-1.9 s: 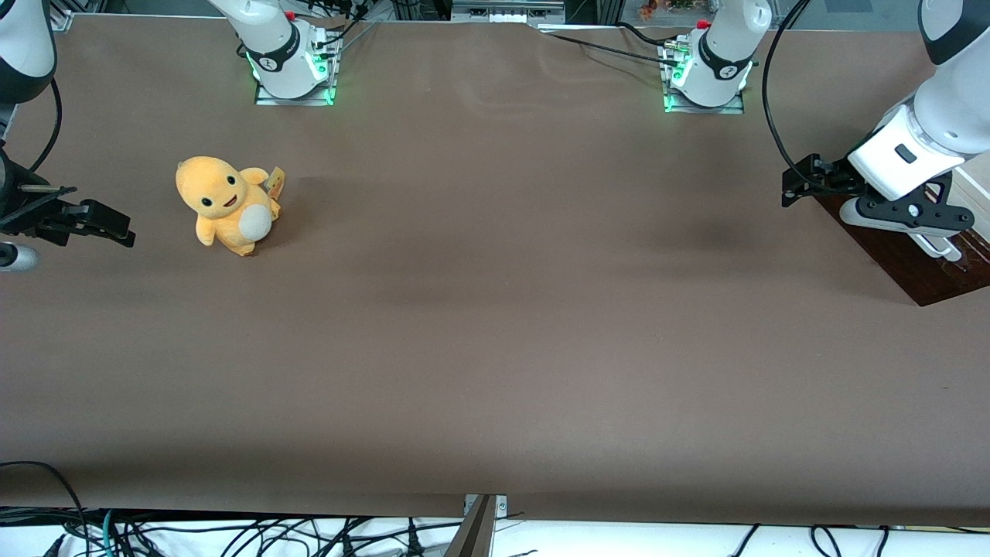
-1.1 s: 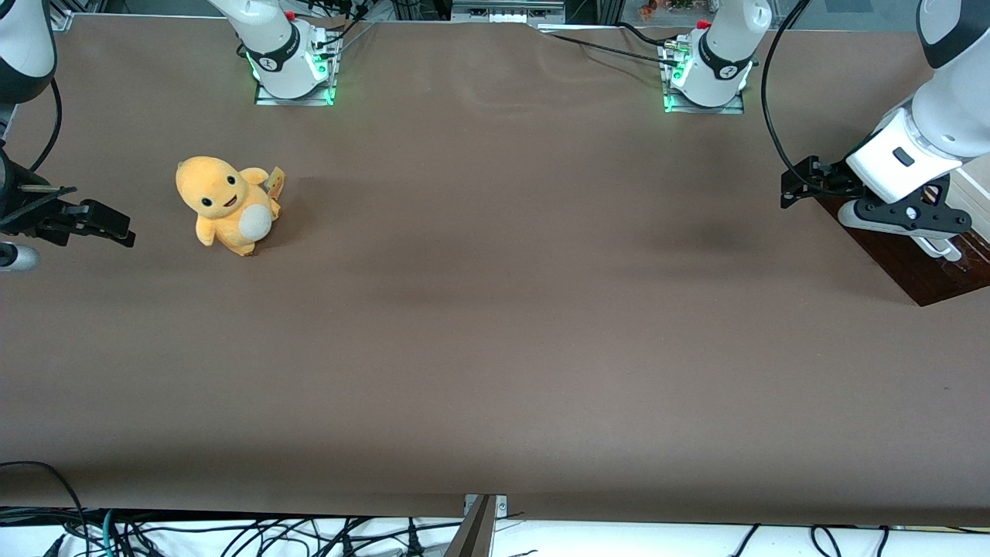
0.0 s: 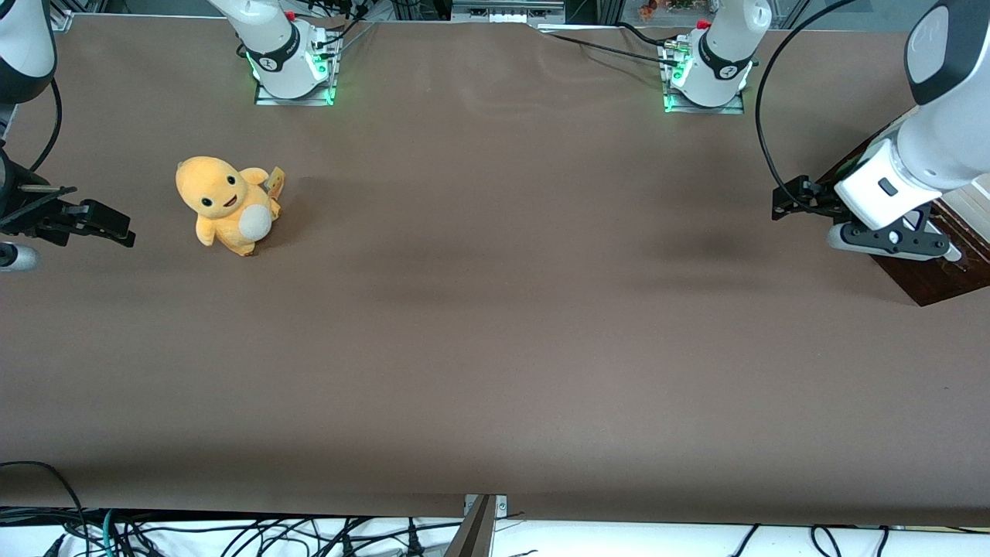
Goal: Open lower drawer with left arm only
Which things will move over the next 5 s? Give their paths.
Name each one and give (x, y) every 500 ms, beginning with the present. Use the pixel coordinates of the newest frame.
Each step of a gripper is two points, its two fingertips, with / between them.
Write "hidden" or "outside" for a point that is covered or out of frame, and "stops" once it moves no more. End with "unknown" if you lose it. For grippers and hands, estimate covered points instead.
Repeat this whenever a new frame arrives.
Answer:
gripper: (774, 215)/(831, 223) (783, 223)/(839, 229) (826, 219)/(890, 219) (845, 222)/(910, 211) (843, 212)/(898, 191) (849, 212)/(888, 191) (880, 220)/(915, 203) (885, 223)/(919, 208) (898, 219)/(917, 210) stops

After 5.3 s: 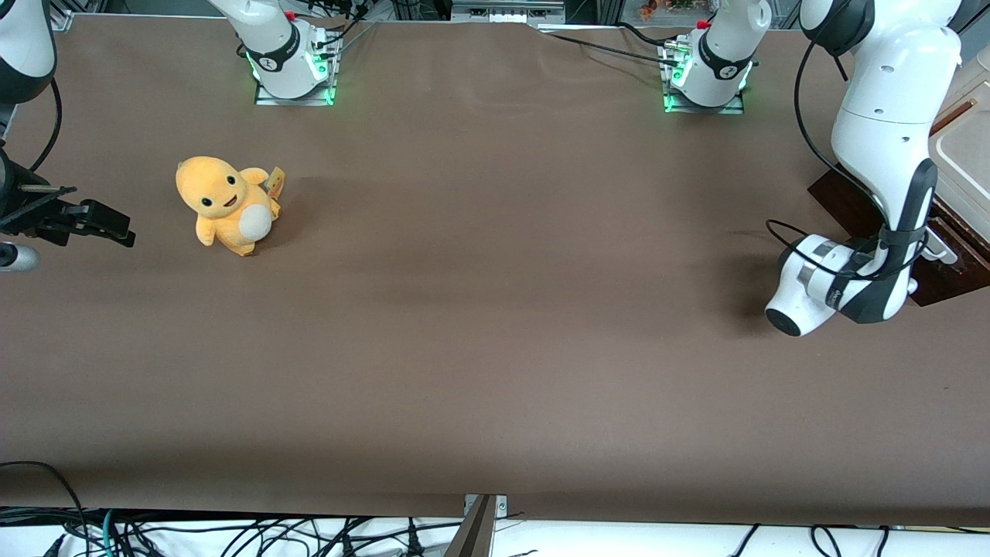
lower wooden drawer with white handle: (945, 207) (934, 217) (930, 221) (926, 224) (920, 227) stops
gripper: (901, 220)/(908, 216) (889, 231)/(895, 227) (888, 236)/(894, 232) (887, 237)/(894, 233) (878, 242)/(884, 239) (877, 243)/(884, 239) (875, 244)/(882, 240) (869, 246)/(883, 238) (852, 253)/(887, 235) (840, 258)/(878, 239) (815, 263)/(868, 241)

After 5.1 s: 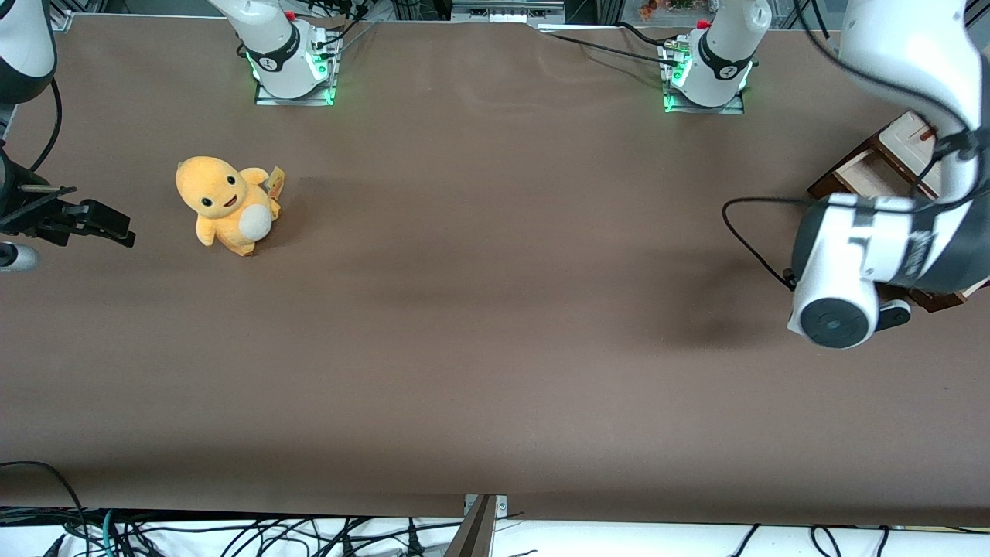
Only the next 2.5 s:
gripper: (806, 262)/(860, 241) (818, 239)/(879, 229) (812, 236)/(869, 236) (800, 221)/(860, 221) (803, 210)/(861, 211) (802, 210)/(861, 211)

